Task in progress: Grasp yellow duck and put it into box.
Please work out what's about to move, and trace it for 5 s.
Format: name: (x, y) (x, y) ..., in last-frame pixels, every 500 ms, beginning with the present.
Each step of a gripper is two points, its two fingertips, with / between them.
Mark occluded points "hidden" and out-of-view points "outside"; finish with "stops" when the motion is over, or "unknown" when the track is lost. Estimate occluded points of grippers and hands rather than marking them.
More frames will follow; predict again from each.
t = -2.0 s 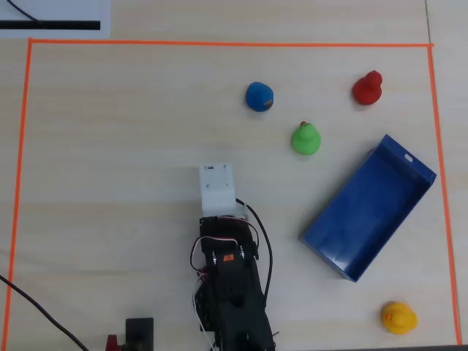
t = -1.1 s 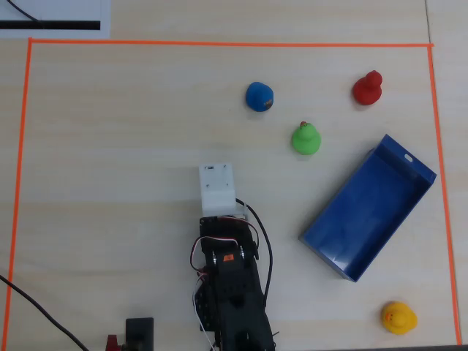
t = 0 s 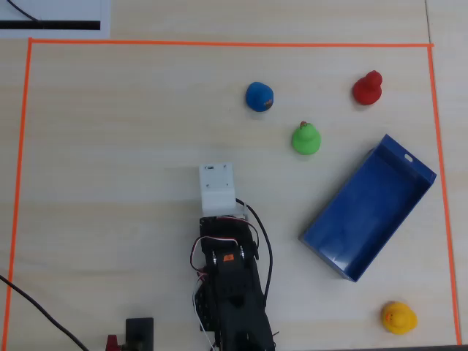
gripper: (221, 218)/(220, 218) (223, 217)/(223, 217) (230, 198)/(229, 198) (330, 112)/(330, 112) outside (445, 342)/outside (403, 348)/(430, 315) (391, 337)/(417, 299) (391, 334)/(414, 296) (398, 331)/(407, 314) (397, 331)/(412, 301)

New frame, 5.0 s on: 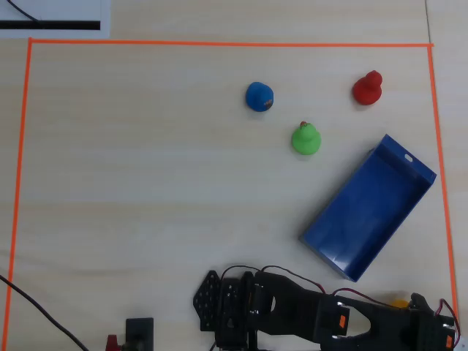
yellow rubber duck: (400, 316) (401, 315) hidden hidden hidden hidden (375, 206) hidden (375, 206) stops
gripper: (397, 331)/(412, 301) (389, 328)/(400, 302) (400, 328)/(403, 322) (440, 242)/(442, 236) (377, 206)/(377, 201) (374, 217)/(373, 199) (384, 216)/(380, 174) (393, 200)/(393, 180) (307, 181)/(307, 181) (233, 213)/(233, 213) (227, 218)/(227, 218)

